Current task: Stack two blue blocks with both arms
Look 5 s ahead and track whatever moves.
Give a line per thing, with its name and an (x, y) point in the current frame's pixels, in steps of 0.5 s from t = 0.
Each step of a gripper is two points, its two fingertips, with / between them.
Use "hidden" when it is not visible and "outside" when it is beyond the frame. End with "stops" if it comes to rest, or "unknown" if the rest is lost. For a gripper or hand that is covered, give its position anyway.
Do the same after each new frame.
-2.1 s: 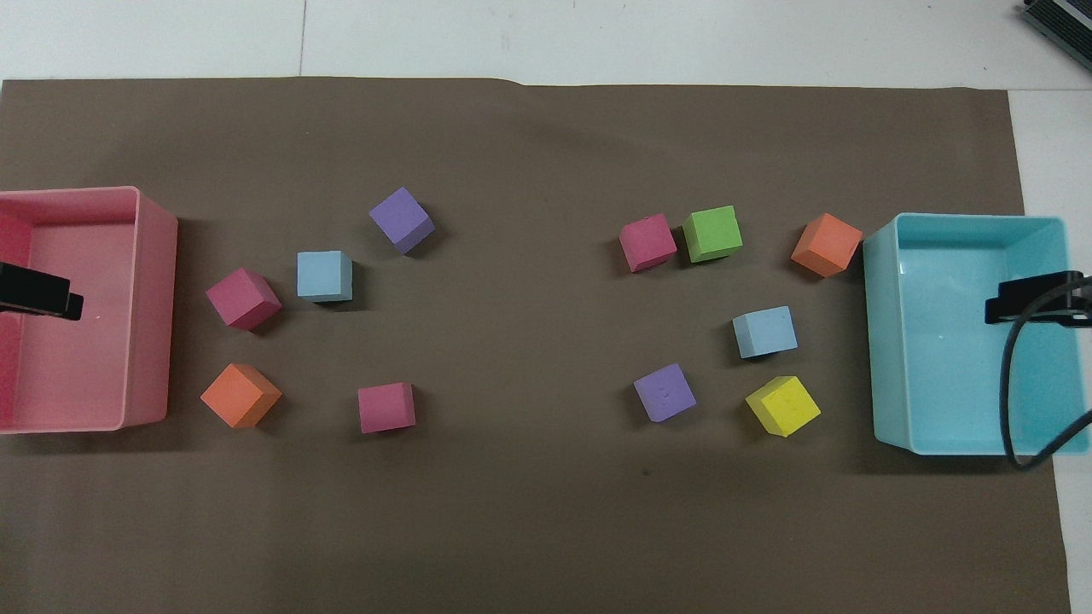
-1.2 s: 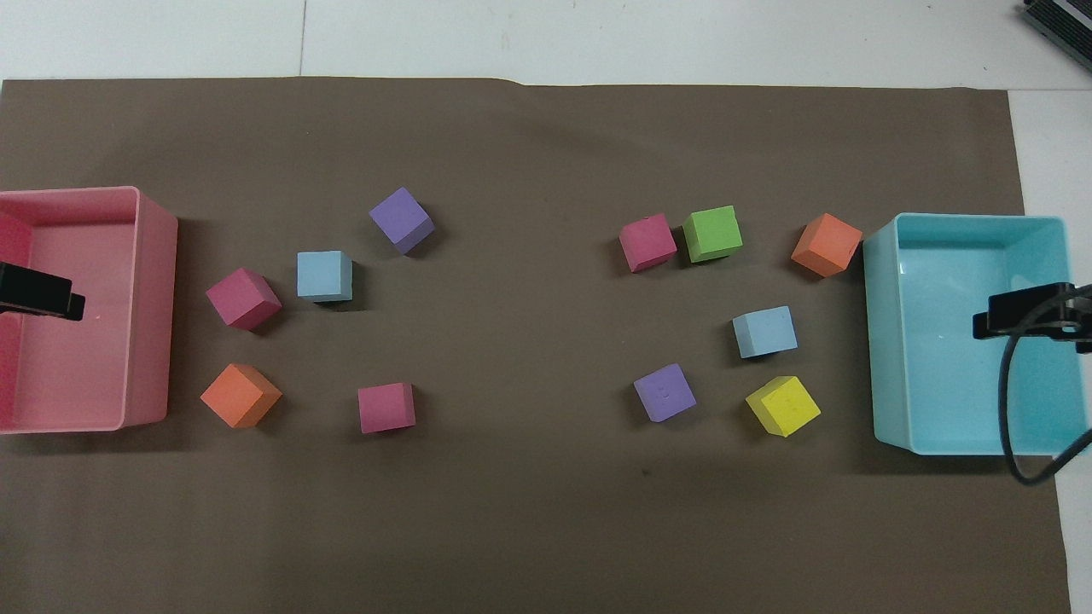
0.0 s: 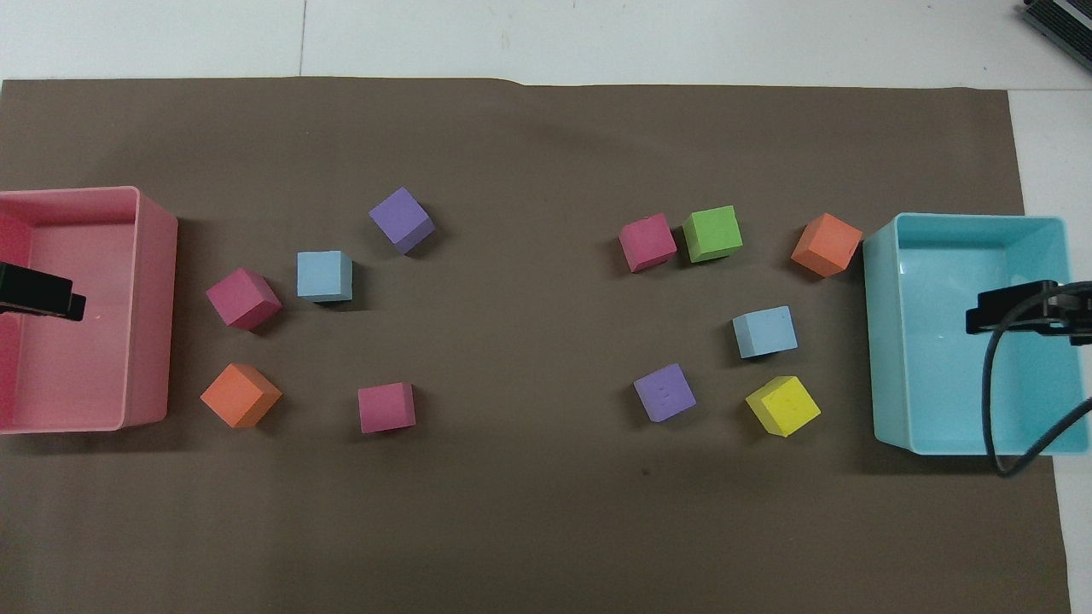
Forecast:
light blue block: (764, 333) (764, 333) (764, 333) (764, 333) (764, 333) (764, 333) (766, 329) (760, 307) (694, 290) hidden hidden
robot's right gripper: (1073, 332)/(975, 321) (985, 308)/(898, 304) (892, 307)/(815, 309) (836, 315)/(769, 319) (802, 328)/(741, 337) (792, 337)/(735, 349) (780, 338)/(744, 346) (786, 322)/(748, 329) (699, 307)/(658, 312) (586, 316)/(547, 319) (550, 324)/(512, 328)

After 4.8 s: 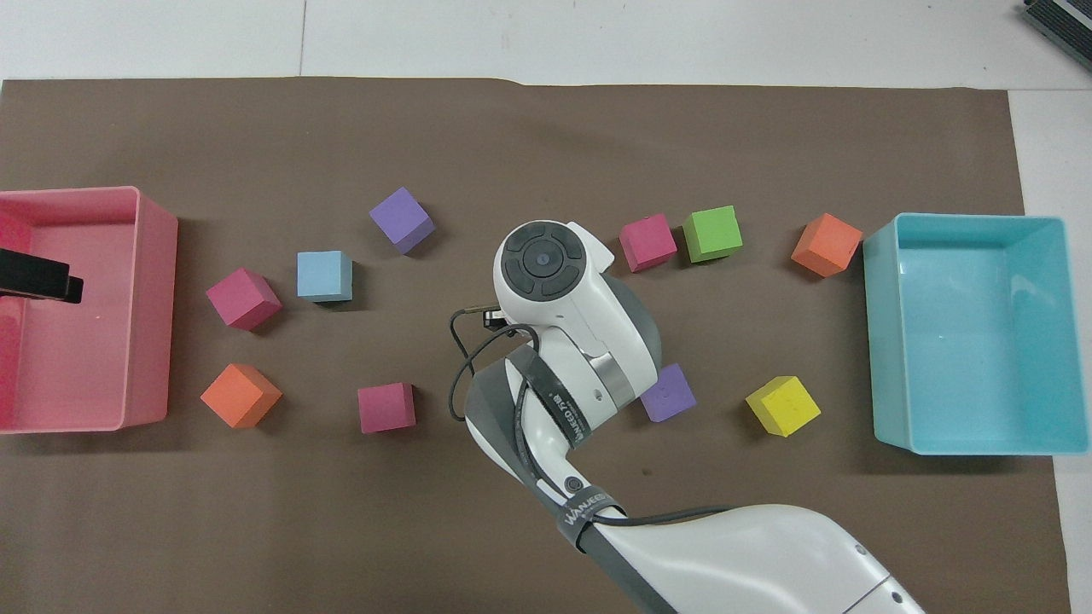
robot's left gripper: (66, 288)/outside (67, 288)/outside (71, 288)/outside (74, 287)/outside (79, 286)/outside (97, 269)/outside (209, 214)/(121, 211) (287, 234)/(212, 235) (337, 270)/(272, 272) (354, 272)/(293, 274) (355, 271)/(296, 274)
robot's right gripper: (559, 321)/(522, 323) (545, 332)/(510, 339) (547, 342)/(512, 348) (548, 343)/(512, 348) (551, 344)/(508, 347) (559, 320)/(496, 323) (636, 279)/(562, 273) (647, 274)/(584, 267) (595, 300)/(565, 297) (569, 311)/(568, 311) (573, 317)/(573, 317)

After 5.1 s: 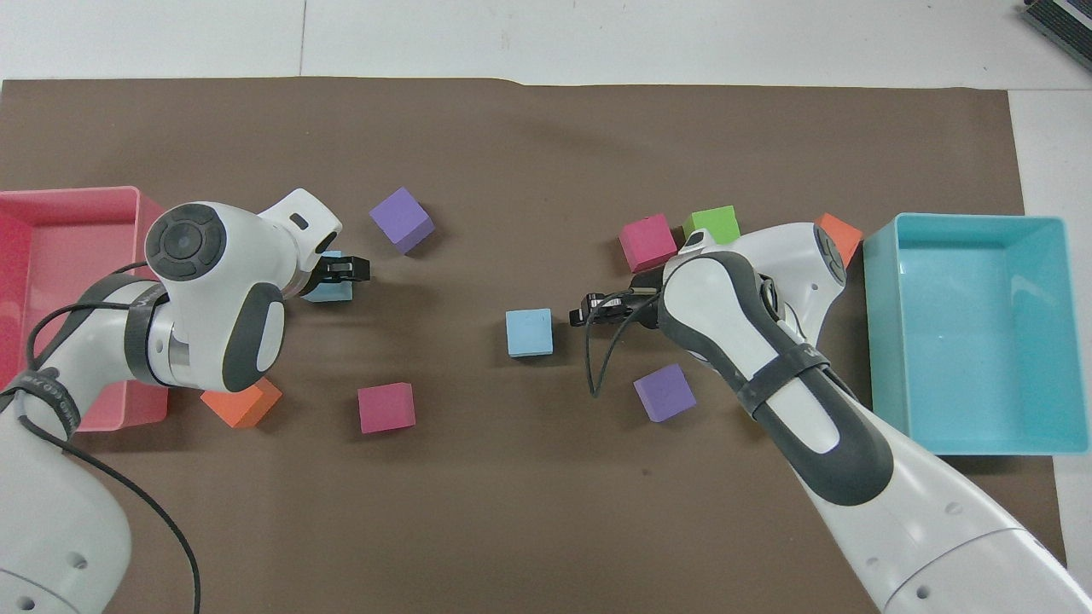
light blue block: (324, 276) (324, 276) (333, 268) (412, 271) (482, 298) (522, 323) hidden hidden hidden hidden hidden
robot's left gripper: (353, 271)/(297, 274) (343, 272)/(306, 275) (337, 255)/(296, 259) (432, 262)/(391, 268) (506, 285)/(466, 290) (544, 308)/(504, 313) (551, 320)/(511, 324) stops

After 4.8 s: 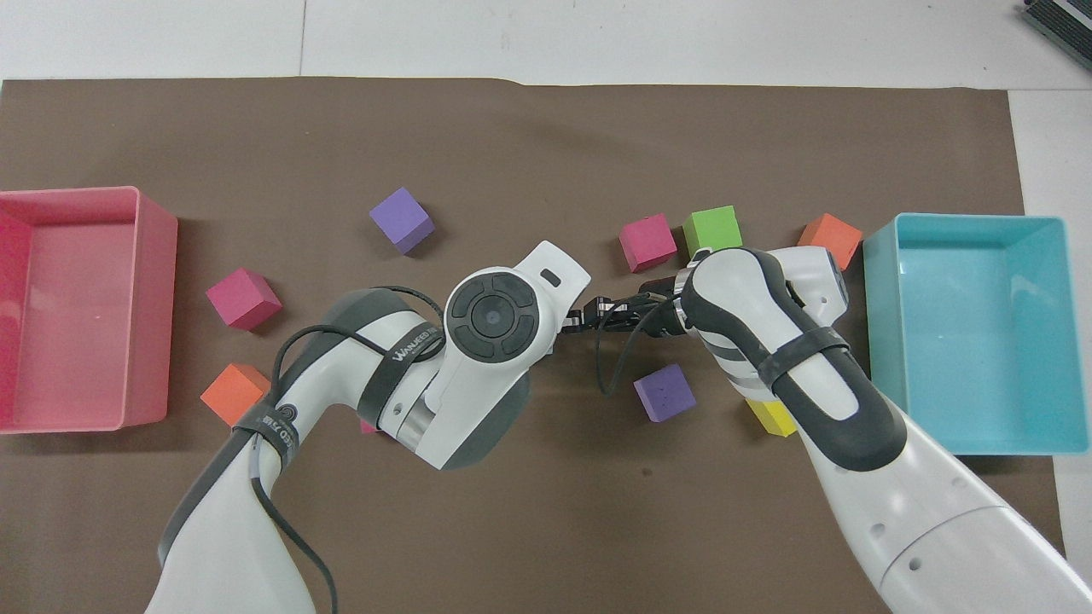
robot's left gripper: (547, 323)/(508, 327) (547, 324)/(508, 328) (560, 322)/(496, 328) (531, 313)/(458, 319) (395, 343)/(323, 340) (319, 341)/(247, 334) (238, 284)/(155, 276) (135, 254)/(37, 247) (98, 277)/outside (102, 306)/outside (102, 309)/outside
robot's right gripper: (569, 324)/(569, 323) (569, 324)/(569, 324) (569, 324)/(569, 324) (572, 319)/(571, 319) (603, 302)/(589, 298) (701, 283)/(649, 278) (811, 260)/(748, 266) (926, 267)/(852, 268) (1008, 268)/(920, 271) (1069, 278)/(970, 281) (1068, 283)/(969, 287)

